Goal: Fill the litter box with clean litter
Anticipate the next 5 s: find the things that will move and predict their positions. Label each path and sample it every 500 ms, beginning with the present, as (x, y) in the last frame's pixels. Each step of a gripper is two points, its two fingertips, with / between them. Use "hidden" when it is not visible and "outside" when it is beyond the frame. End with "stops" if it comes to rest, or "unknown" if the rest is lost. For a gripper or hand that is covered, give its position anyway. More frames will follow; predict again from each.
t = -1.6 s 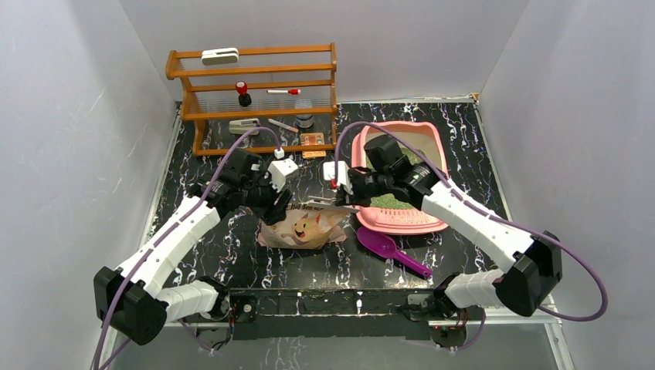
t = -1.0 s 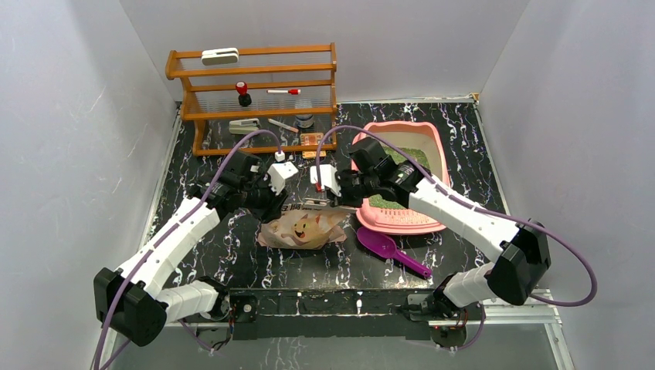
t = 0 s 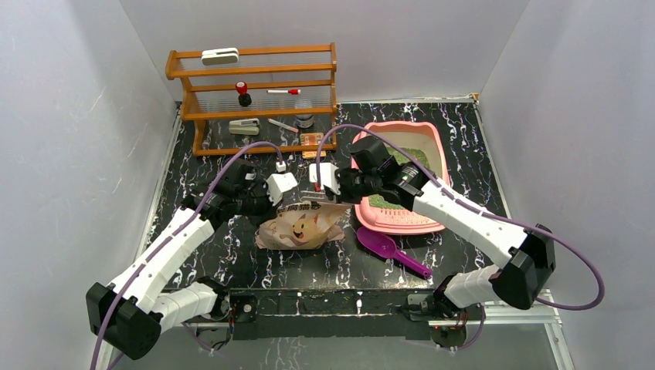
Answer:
robot's right gripper: (329, 195)/(329, 195) (326, 203)/(326, 203) (325, 204)/(325, 204) (323, 208)/(323, 196) (331, 205)/(332, 188) (330, 212)/(329, 194) (329, 212)/(328, 198) (329, 211)/(329, 205) (330, 210)/(330, 204) (324, 210)/(324, 205) (325, 214)/(325, 202)

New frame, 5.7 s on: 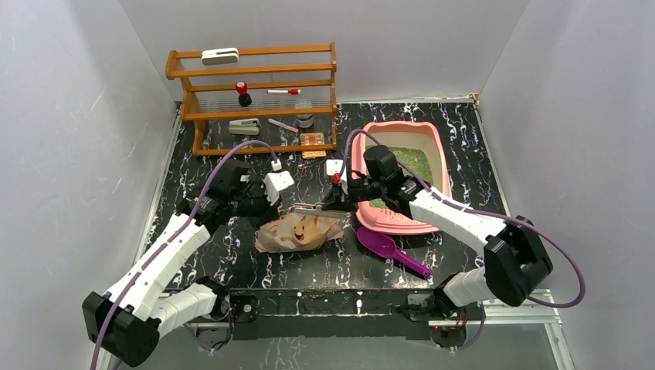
robot's left gripper: (280, 216)/(280, 216) (281, 215)/(281, 216) (281, 216)/(281, 216) (282, 210)/(286, 217) (284, 217)/(286, 221) (286, 218)/(286, 219) (287, 215)/(287, 215) (288, 208)/(288, 209) (288, 209)/(288, 210) (288, 207)/(289, 210) (271, 177)/(288, 197)
robot's right gripper: (321, 205)/(321, 204) (323, 204)/(323, 204) (324, 211)/(324, 200) (323, 214)/(324, 202) (321, 213)/(321, 204) (316, 208)/(316, 199) (318, 208)/(318, 203) (320, 209)/(321, 199) (319, 209)/(321, 197) (318, 208)/(320, 193) (339, 174)/(362, 154)

